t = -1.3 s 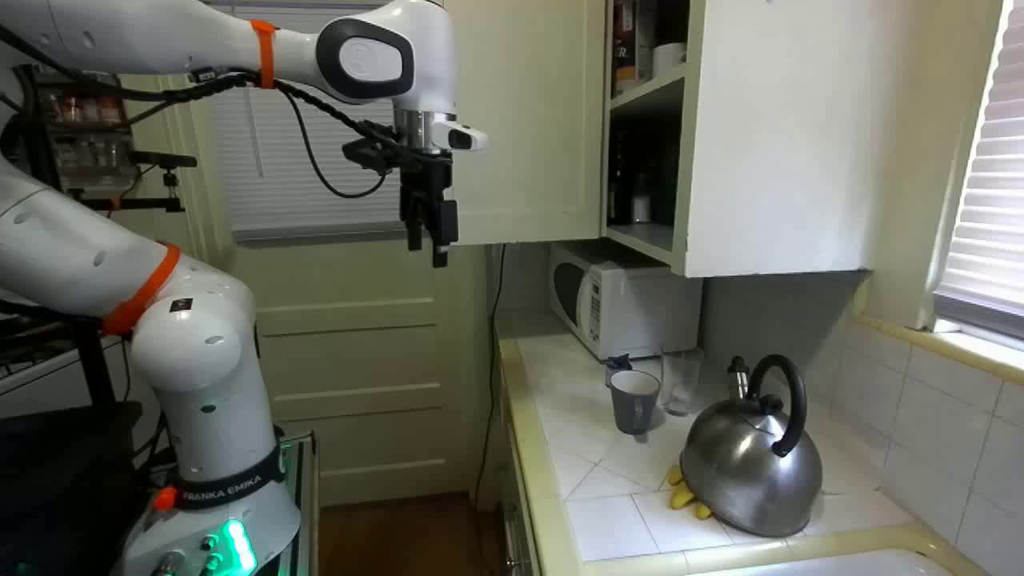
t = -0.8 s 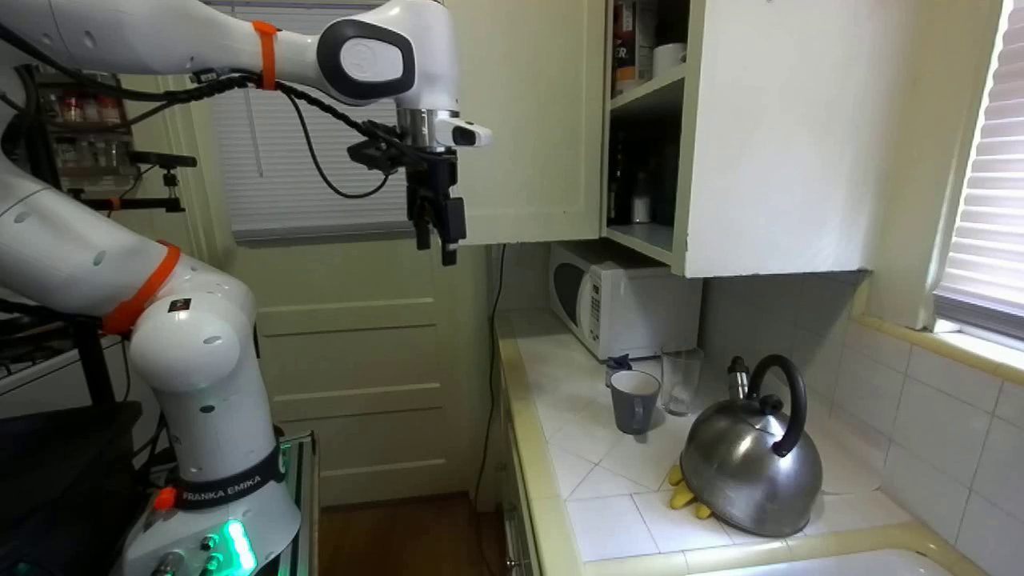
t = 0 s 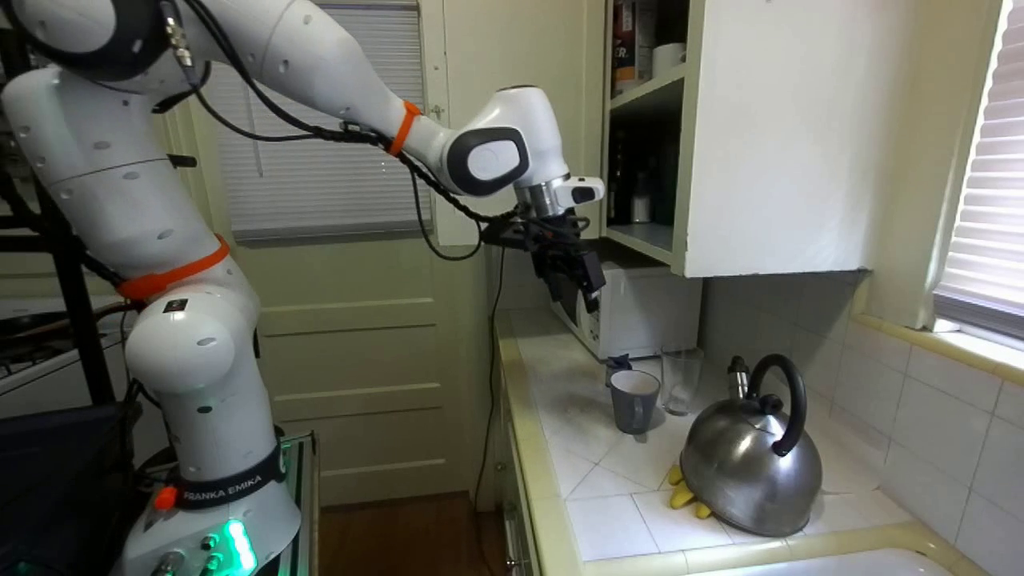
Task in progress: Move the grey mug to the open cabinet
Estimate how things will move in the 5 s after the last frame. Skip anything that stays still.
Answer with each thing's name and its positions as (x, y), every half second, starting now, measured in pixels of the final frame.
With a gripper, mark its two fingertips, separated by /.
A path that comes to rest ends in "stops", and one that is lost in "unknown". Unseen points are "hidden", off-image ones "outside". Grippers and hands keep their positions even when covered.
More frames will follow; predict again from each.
grey mug: (634, 402) (634, 402) (634, 402) (634, 402) (634, 402) (634, 402) (634, 402) (637, 404) (641, 408) (619, 393) (572, 348)
gripper: (593, 312)/(560, 303) (609, 330)/(577, 317) (609, 329)/(577, 317) (619, 334)/(587, 322) (639, 360)/(607, 343) (661, 379)/(627, 360) (671, 401)/(640, 382) (664, 413)/(651, 404) (660, 413)/(654, 409) (641, 395)/(639, 393) (586, 357)/(584, 355)

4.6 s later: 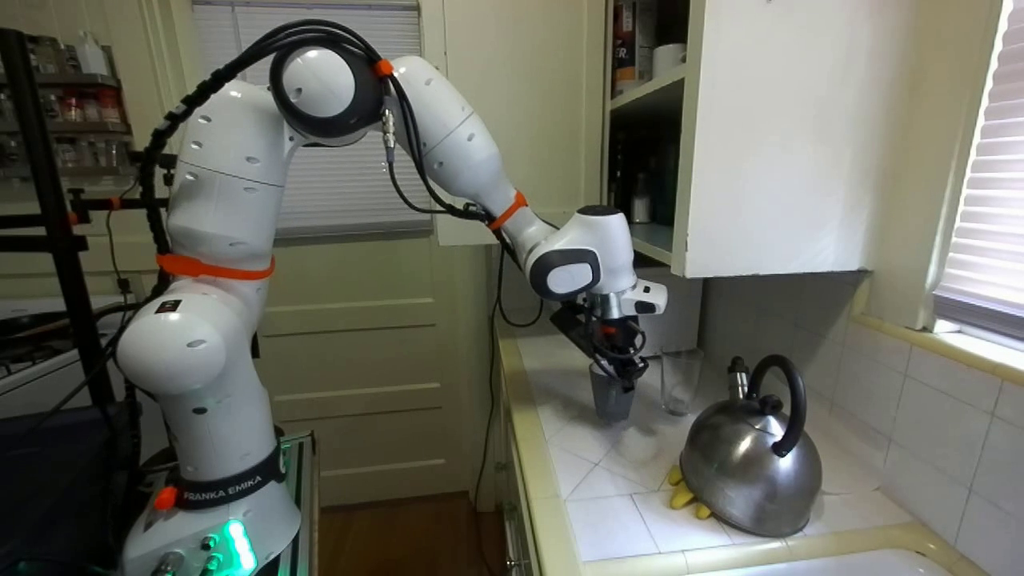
grey mug: (613, 389) (562, 338) (548, 266) (569, 215) (595, 199) (624, 201) (645, 198) (654, 204) (658, 210) stops
gripper: (630, 392)/(628, 389) (578, 342)/(576, 339) (557, 261)/(555, 259) (577, 205)/(575, 204) (609, 197)/(608, 195) (629, 203)/(628, 201) (646, 191)/(645, 189) (659, 200)/(659, 199) (661, 203)/(661, 201) (666, 198)/(665, 190) (664, 184)/(663, 176)

